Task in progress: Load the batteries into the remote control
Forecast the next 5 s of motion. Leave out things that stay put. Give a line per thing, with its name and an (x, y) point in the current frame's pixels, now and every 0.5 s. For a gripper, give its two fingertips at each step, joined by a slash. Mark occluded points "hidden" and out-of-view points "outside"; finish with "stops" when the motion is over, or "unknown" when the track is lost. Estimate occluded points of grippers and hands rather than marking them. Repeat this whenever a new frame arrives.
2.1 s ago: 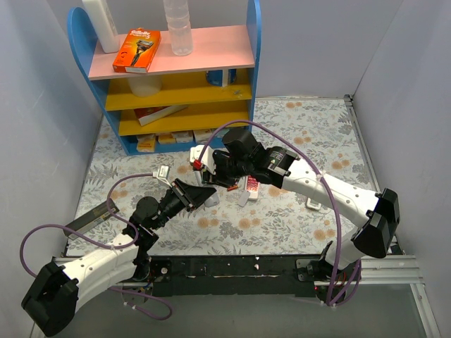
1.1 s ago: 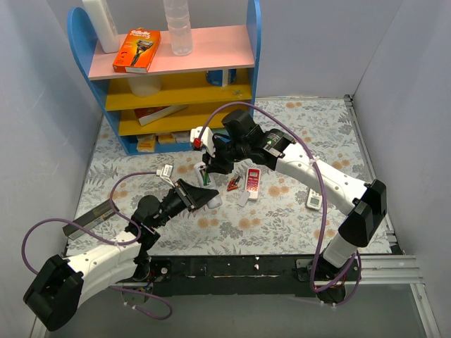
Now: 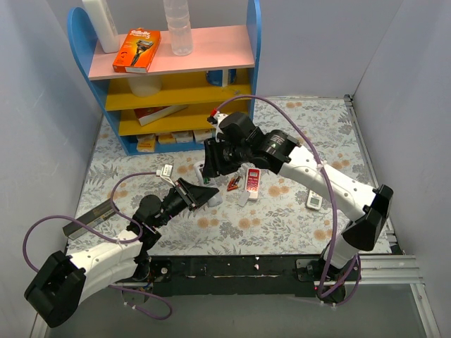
robot's right gripper: (203, 174)/(212, 171) (202, 177)/(207, 175) (203, 177)/(204, 176) (202, 177)/(205, 176) (198, 176)/(206, 174) (195, 171)/(206, 163) (209, 179)/(210, 166) (206, 184)/(205, 174) (206, 184)/(204, 176) (205, 183)/(204, 177) (205, 180)/(204, 175)

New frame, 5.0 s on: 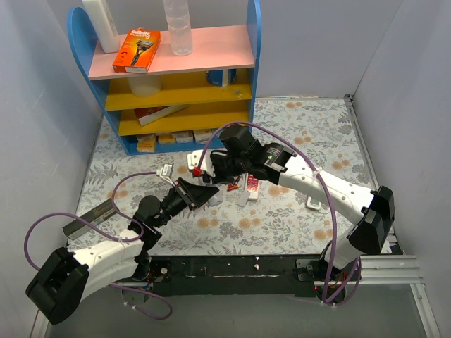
white remote control: (209, 183) (210, 181) (209, 186) (199, 188) (185, 189) (178, 188) (166, 184) (160, 183) (161, 184) (164, 184) (169, 184)
green battery: (202, 175) (204, 173) (204, 176) (194, 179) (180, 182) (172, 180) (160, 175) (155, 175) (156, 175) (159, 175) (165, 175)
green battery: (206, 176) hidden (207, 178) (209, 181) (212, 186) (213, 187) hidden hidden hidden hidden (240, 205)
robot's left gripper: (218, 190)/(218, 189) (220, 188)/(220, 187) (220, 196)/(221, 195) (212, 192)/(214, 190) (194, 193)/(196, 191) (186, 194)/(189, 192) (174, 187)/(177, 185) (170, 189)/(173, 187) (170, 190)/(173, 188) (173, 189)/(176, 187) (179, 190)/(182, 188)
robot's right gripper: (205, 180)/(204, 175) (205, 179)/(204, 174) (207, 185)/(206, 179) (202, 183)/(203, 166) (211, 169)/(224, 157) (215, 187)/(223, 172) (215, 194)/(213, 179) (212, 192)/(209, 180) (211, 189)/(211, 188) (222, 197)/(222, 197) (233, 203)/(235, 200)

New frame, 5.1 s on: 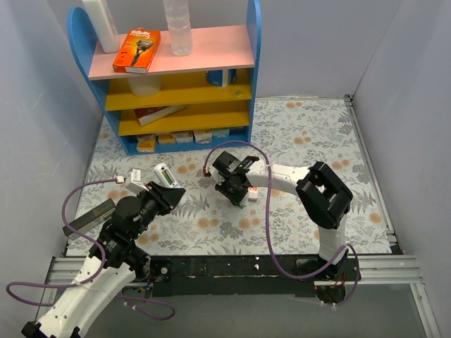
white remote control: (171, 184) (171, 184) (173, 184) (183, 181) (195, 176) (200, 173) (199, 172) (200, 173) (200, 173) (203, 175) (207, 178)
green battery: (166, 175) (166, 175) (168, 175) (179, 172) (190, 168) (196, 165) (195, 163) (196, 164) (196, 164) (198, 165) (203, 169)
green battery: (240, 205) (239, 206) (239, 206) (225, 192) (209, 175) (199, 165) (198, 163) (199, 164) (199, 164) (202, 165) (207, 168)
robot's left gripper: (180, 190)/(183, 188) (181, 189)/(184, 188) (182, 190)/(185, 188) (196, 190)/(198, 189) (209, 183)/(210, 183) (211, 180)/(212, 180) (210, 179)/(212, 179) (210, 180)/(212, 180) (210, 180)/(212, 180) (212, 181)/(213, 181) (217, 185)/(218, 186)
robot's right gripper: (234, 204)/(236, 201) (237, 206)/(239, 203) (235, 204)/(235, 204) (218, 169)/(218, 169) (206, 155)/(206, 155) (198, 156)/(198, 156) (195, 156)/(195, 156) (197, 159)/(197, 158) (196, 162)/(199, 158) (199, 161)/(208, 149) (209, 165)/(210, 153)

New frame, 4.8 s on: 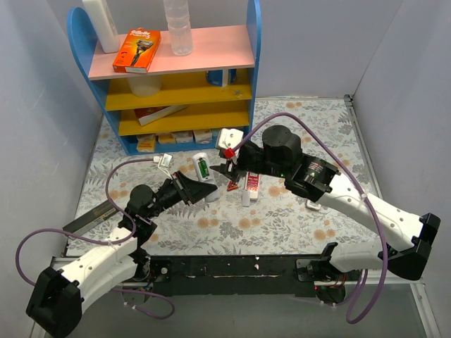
white remote control: (206, 177) (210, 178) (211, 178) (212, 178) (212, 178) (213, 177) (213, 177) (216, 177) (214, 174) (205, 181) (200, 184)
green battery: (202, 168) (206, 169) (208, 169) (209, 169) (209, 168) (210, 168) (210, 168) (213, 168) (213, 165) (203, 173) (198, 176)
green battery: (205, 168) (210, 168) (211, 168) (212, 168) (212, 168) (213, 168) (213, 168) (216, 168) (216, 165) (206, 173) (201, 176)
robot's left gripper: (215, 185)/(216, 185) (218, 186)/(219, 187) (219, 187)/(220, 188) (220, 186)/(221, 187) (220, 187)/(221, 187) (221, 186)/(222, 187) (221, 186)/(222, 186) (222, 186)/(223, 186) (221, 184)/(222, 184) (211, 188)/(213, 187) (205, 191)/(208, 191)
robot's right gripper: (209, 166)/(214, 148) (207, 166)/(208, 156) (208, 163)/(208, 157) (210, 164)/(210, 160) (211, 166)/(211, 159) (209, 163)/(209, 157) (210, 162)/(210, 159) (213, 164)/(213, 162) (215, 173)/(218, 158) (225, 174)/(239, 156) (243, 194)/(261, 189)

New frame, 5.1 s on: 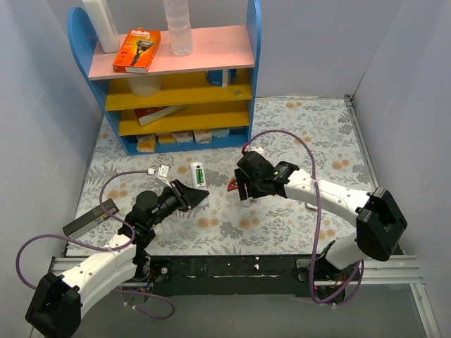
white remote control: (199, 184) (199, 185) (200, 185) (202, 183) (204, 182) (206, 179) stops
white battery cover: (246, 199) (246, 199) hidden hidden hidden (209, 170) (208, 170) stops
robot's left gripper: (205, 192)/(208, 191) (205, 193)/(207, 192) (204, 193)/(207, 192) (206, 193)/(208, 192) (210, 190)/(212, 190) (213, 186)/(215, 186) stops
robot's right gripper: (242, 195)/(260, 191) (241, 200)/(256, 197) (242, 193)/(253, 192) (245, 190)/(249, 190) (230, 158)/(235, 157) (212, 157)/(217, 155) (207, 161)/(212, 159) (206, 160)/(211, 158) (205, 161)/(210, 160) (204, 163)/(209, 161) (199, 166)/(210, 161)

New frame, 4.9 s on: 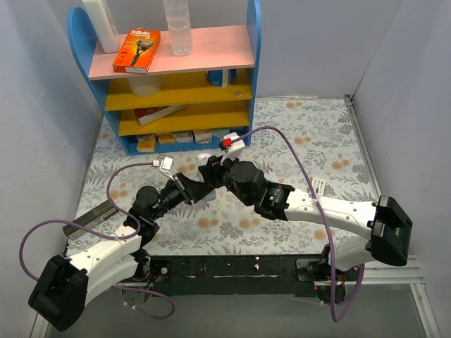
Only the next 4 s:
white remote control: (206, 177) (206, 175) (207, 175) (209, 177) (207, 182) (202, 189) (197, 197) stops
white battery cover: (206, 169) (205, 167) (206, 167) (207, 169) (206, 174) (201, 181) hidden (192, 194) (192, 194)
robot's left gripper: (213, 185)/(215, 184) (213, 182)/(214, 182) (214, 183)/(215, 183) (216, 186)/(217, 187) (218, 187)/(218, 188) (210, 186)/(212, 185) (198, 204)/(202, 202) (182, 205)/(202, 192) (144, 158)/(166, 144)
robot's right gripper: (200, 166)/(210, 161) (197, 163)/(214, 154) (206, 153)/(220, 145) (205, 161)/(211, 157) (207, 162)/(211, 157) (242, 156)/(258, 150) (274, 174)/(294, 170) (300, 174)/(324, 173) (326, 164)/(353, 167)

